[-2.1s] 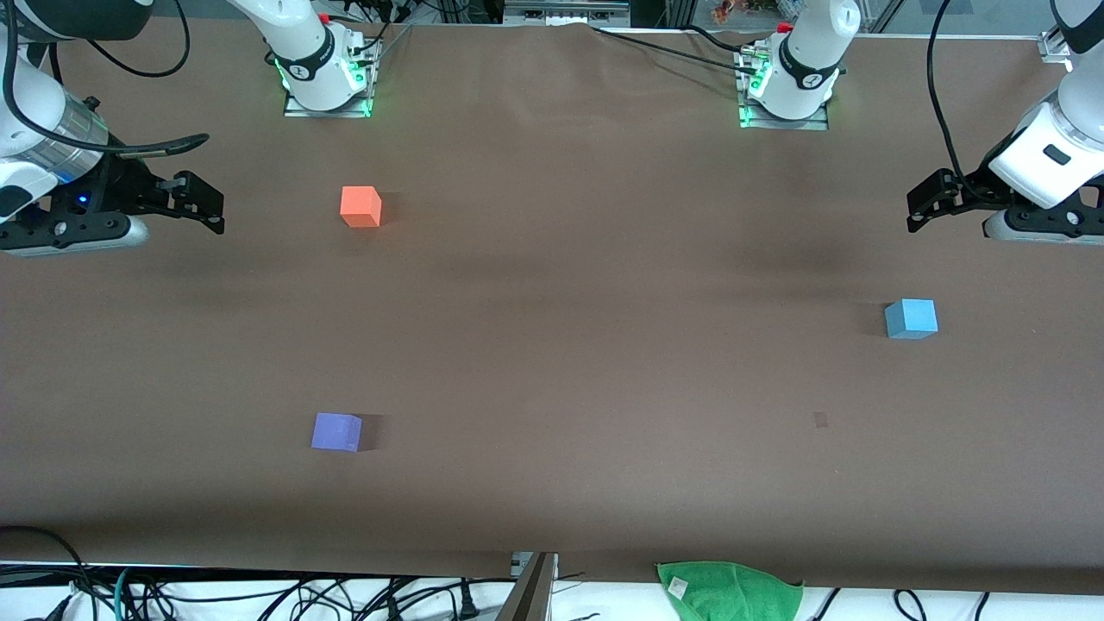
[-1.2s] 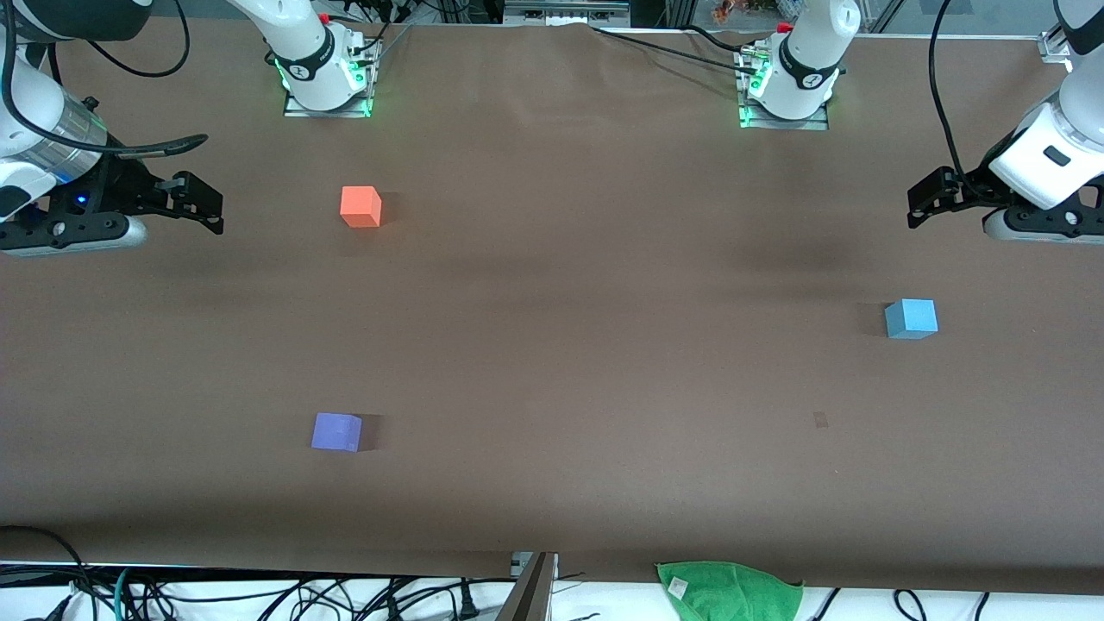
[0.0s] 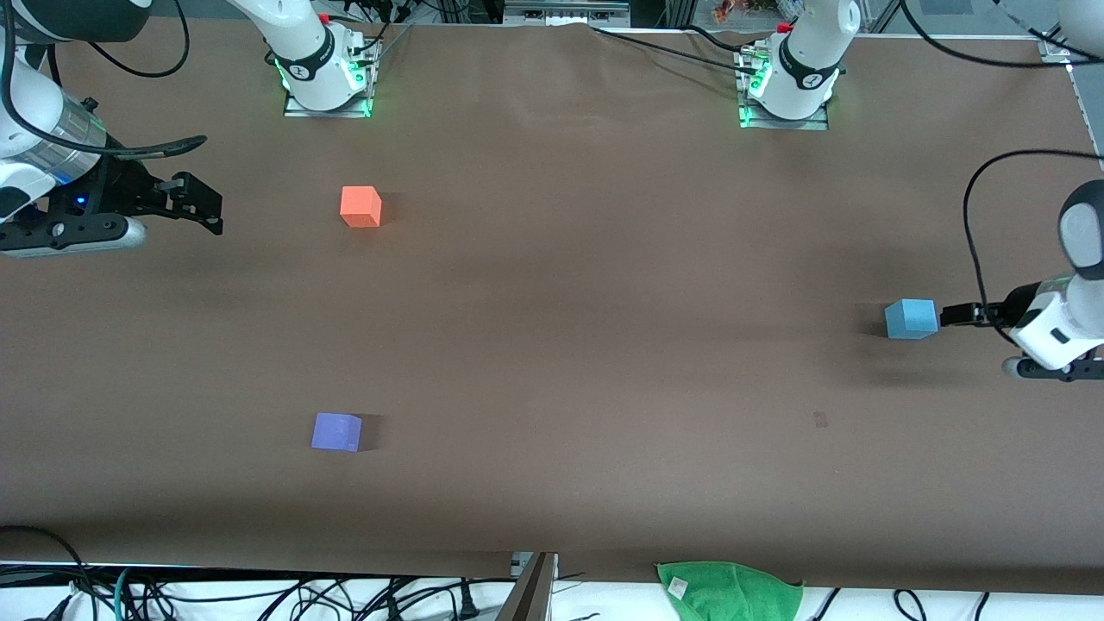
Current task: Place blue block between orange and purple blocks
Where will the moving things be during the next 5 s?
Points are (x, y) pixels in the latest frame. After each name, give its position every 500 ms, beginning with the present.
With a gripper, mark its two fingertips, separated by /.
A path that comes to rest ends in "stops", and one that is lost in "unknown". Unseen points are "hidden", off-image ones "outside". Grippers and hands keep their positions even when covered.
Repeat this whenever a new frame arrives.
blue block: (911, 319) (911, 319) (911, 319) (912, 319) (903, 320) (878, 321) hidden hidden hidden (555, 300) (555, 300)
robot's left gripper: (944, 319)/(998, 319) (907, 324)/(955, 328) (894, 319)/(940, 325) (894, 315)/(933, 320) (906, 313)/(934, 317) (867, 305)/(897, 317) (671, 279)/(701, 289) (542, 281)/(570, 286) (542, 291)/(572, 296) (540, 281)/(587, 288) (647, 244)/(706, 251)
robot's right gripper: (148, 236)/(217, 229) (147, 236)/(217, 229) (147, 236)/(217, 229) (147, 236)/(217, 229) (147, 236)/(217, 229) (147, 236)/(216, 229) (144, 237)/(214, 231) (162, 256)/(229, 251) (185, 269)/(245, 264) (233, 297)/(286, 293) (324, 287)/(377, 291)

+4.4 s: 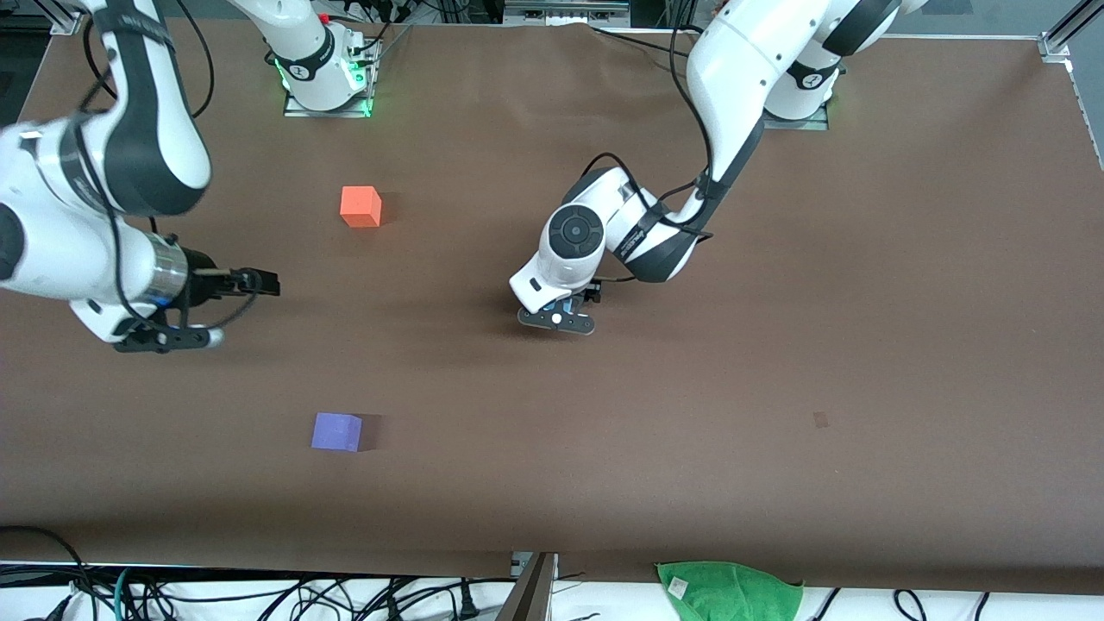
blue block: (555, 300) (555, 300) (555, 300) (555, 300) (556, 302) (557, 303) (508, 318) (442, 313) (373, 300) (345, 297) (348, 300)
robot's left gripper: (536, 289)/(580, 296) (598, 254)/(654, 261) (800, 227)/(866, 237) (901, 262)/(967, 270) (926, 225)/(994, 230) (909, 222)/(977, 229) stops
robot's right gripper: (222, 293)/(276, 289) (282, 293)/(335, 292) (423, 273)/(472, 285) (516, 269)/(559, 286) (531, 285)/(572, 297) (544, 292)/(579, 300) (505, 313)/(533, 319) (402, 319)/(430, 317) (334, 297)/(360, 291) stops

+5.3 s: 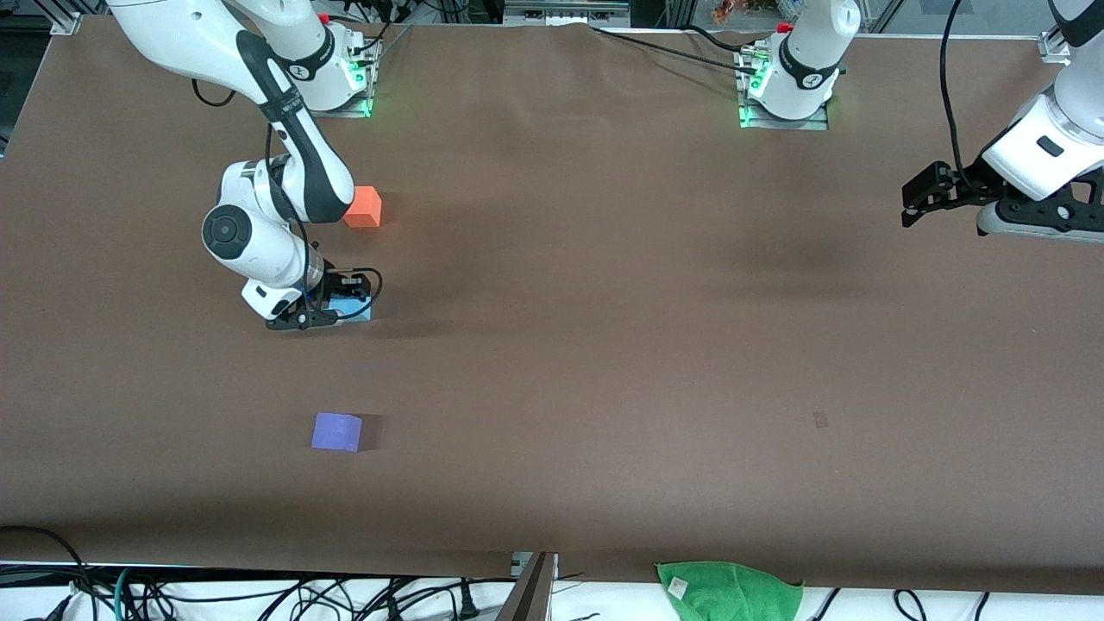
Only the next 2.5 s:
robot's right gripper: (337, 300)/(361, 297) (327, 302)/(367, 298) (300, 295)/(348, 290) (210, 241)/(268, 233) (161, 190)/(225, 182) (156, 210)/(221, 203)

